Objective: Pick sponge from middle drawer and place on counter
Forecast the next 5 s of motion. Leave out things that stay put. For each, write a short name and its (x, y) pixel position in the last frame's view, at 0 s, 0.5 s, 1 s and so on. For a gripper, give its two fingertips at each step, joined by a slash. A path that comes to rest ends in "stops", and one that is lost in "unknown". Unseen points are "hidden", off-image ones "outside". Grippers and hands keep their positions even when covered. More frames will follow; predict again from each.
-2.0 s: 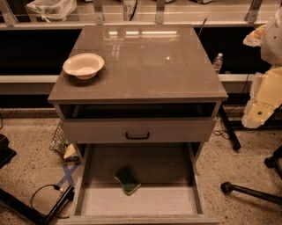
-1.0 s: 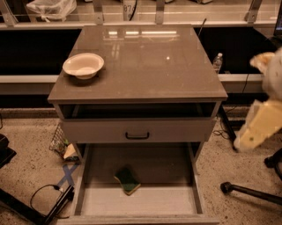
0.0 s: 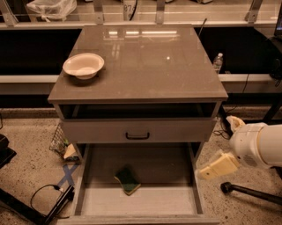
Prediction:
robot gripper: (199, 174)/(228, 118) (196, 168)/(230, 114) (185, 160)/(224, 113) (159, 168)/(198, 134) (147, 171)/(186, 142) (139, 176)/(178, 149) (133, 181)/(171, 151) (124, 194)/(157, 160) (119, 197)/(149, 163) (114, 200)/(140, 164) (112, 199)/(137, 163)

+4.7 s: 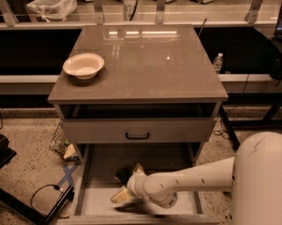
green and yellow sponge: (128, 180) (128, 180) (128, 180) (127, 180) (126, 180) (130, 181) (140, 184) (150, 183) (160, 173) (170, 163) (172, 159)
robot gripper: (112, 200)/(137, 163) (112, 198)/(137, 163) (114, 193)/(135, 165) (117, 188)/(132, 168) (118, 186)/(131, 169) (123, 187)/(134, 171) (135, 191)/(143, 173) (146, 191)/(152, 171) (154, 181)/(163, 161) (163, 170)/(174, 151) (164, 167)/(176, 147)

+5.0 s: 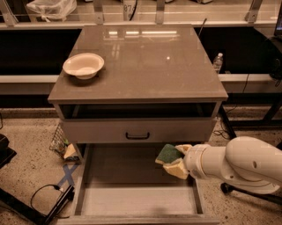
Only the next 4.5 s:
green and yellow sponge: (172, 159) (171, 136) (167, 107) (163, 80) (160, 61) (158, 50) (160, 51) (155, 53) stops
robot gripper: (164, 167)/(176, 147) (164, 144)/(176, 123) (160, 115)/(170, 93) (155, 86)/(164, 67) (150, 66)/(159, 52) (148, 54)/(157, 42) (151, 54)/(158, 43) (145, 55)/(153, 45) stops

